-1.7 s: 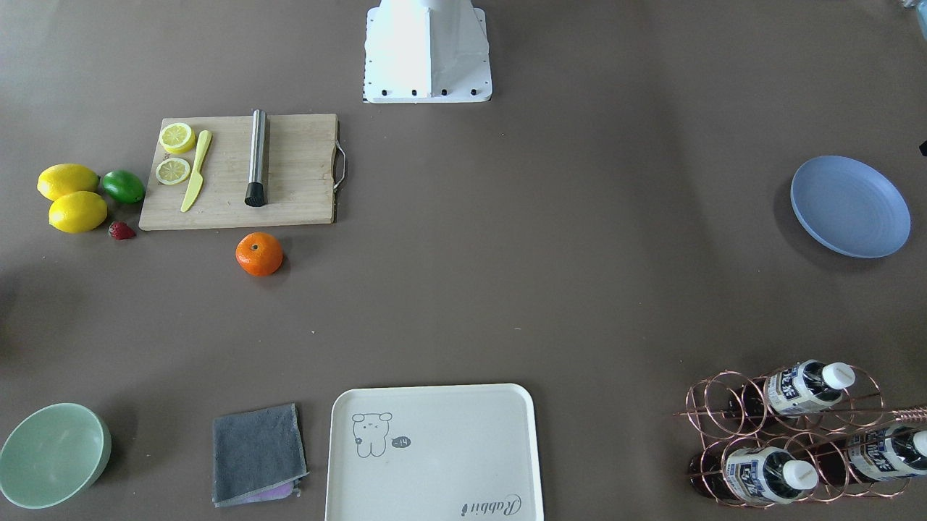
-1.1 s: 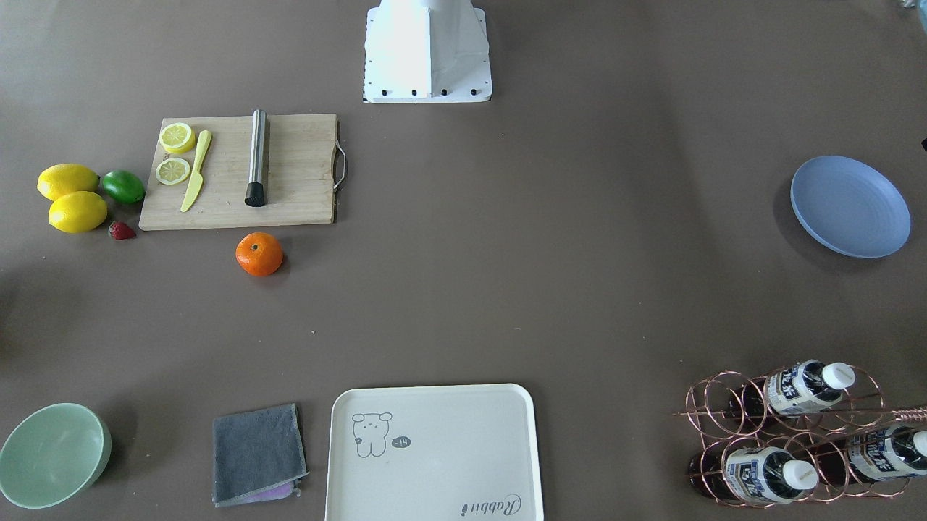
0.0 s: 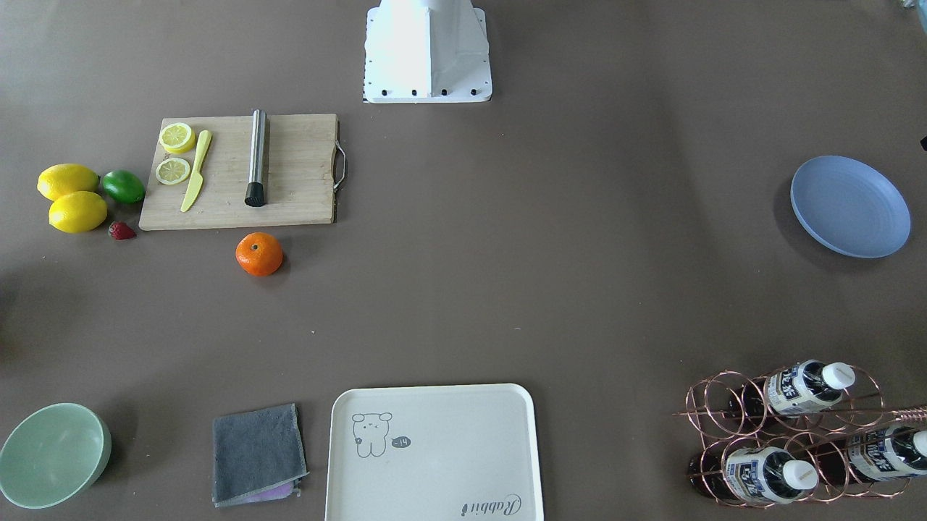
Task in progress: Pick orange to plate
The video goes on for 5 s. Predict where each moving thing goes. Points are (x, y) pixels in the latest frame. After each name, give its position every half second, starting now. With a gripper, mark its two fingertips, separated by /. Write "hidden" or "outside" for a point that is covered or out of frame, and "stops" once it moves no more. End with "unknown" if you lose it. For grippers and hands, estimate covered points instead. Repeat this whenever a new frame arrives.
blue plate: (850, 207) (850, 207) (850, 207) (850, 207) (850, 207) (848, 207) (841, 209) (834, 210) (809, 210) (721, 206) (626, 205)
robot's left gripper: outside/(926, 147) outside/(926, 146) outside/(926, 159) outside outside/(900, 205) outside/(889, 205) (915, 207)/(887, 204) (899, 206)/(896, 206) (880, 213)/(878, 212) (799, 203)/(797, 203) (665, 203)/(664, 203)
robot's right gripper: outside outside outside outside outside outside outside outside outside outside (114, 209)/(61, 227)

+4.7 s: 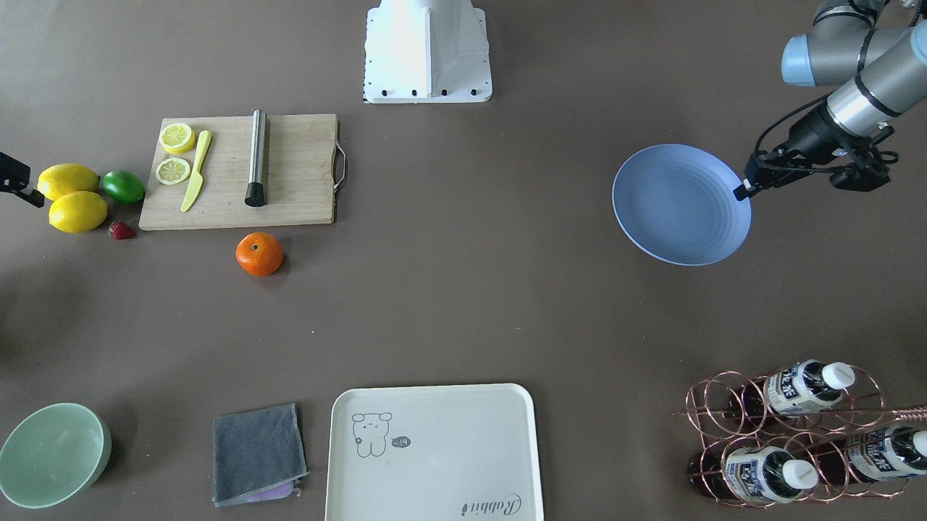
blue plate: (682, 204) (581, 205) (479, 206) (426, 209) (420, 212) stops
orange: (259, 255) (259, 255) (259, 255) (259, 255) (259, 255) (261, 253) (263, 250) (269, 245) (338, 201) (375, 190) (397, 195)
robot's left gripper: (741, 198)/(739, 198) (602, 206)/(601, 206) (509, 195)/(507, 195) (477, 191)/(476, 191) (480, 191)/(470, 192) (496, 186)/(457, 189) (497, 186)/(457, 189) (497, 187)/(457, 190) (497, 188)/(457, 190) (552, 197)/(511, 199) (586, 204)/(545, 206)
robot's right gripper: (37, 203)/outside (170, 215)/(116, 231) (246, 219)/(194, 231) (277, 220)/(225, 228) (274, 237)/(222, 243) (280, 246)/(228, 253) (281, 251)/(235, 257) (284, 242)/(243, 247) (350, 195)/(308, 199) (417, 176)/(379, 179) (438, 197)/(401, 200)

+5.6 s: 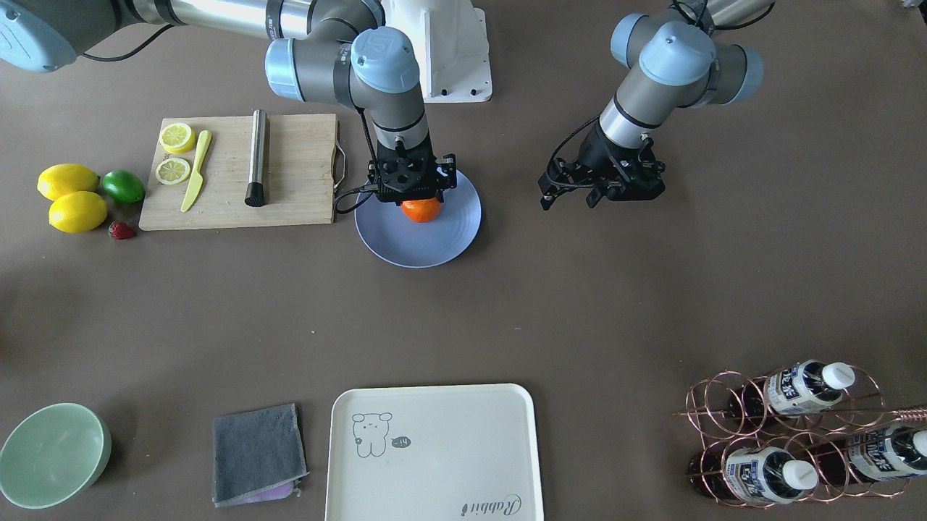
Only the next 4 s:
robot's left gripper: (586, 204)/(544, 206) (610, 207)/(568, 208) (745, 217)/(699, 214) (871, 190)/(823, 182) outside/(890, 170) outside/(908, 170) outside/(916, 161) outside/(918, 156) outside/(923, 153)
robot's right gripper: (440, 201)/(401, 204) (423, 206)/(372, 210) (257, 237)/(200, 248) (6, 230)/outside outside outside outside stops

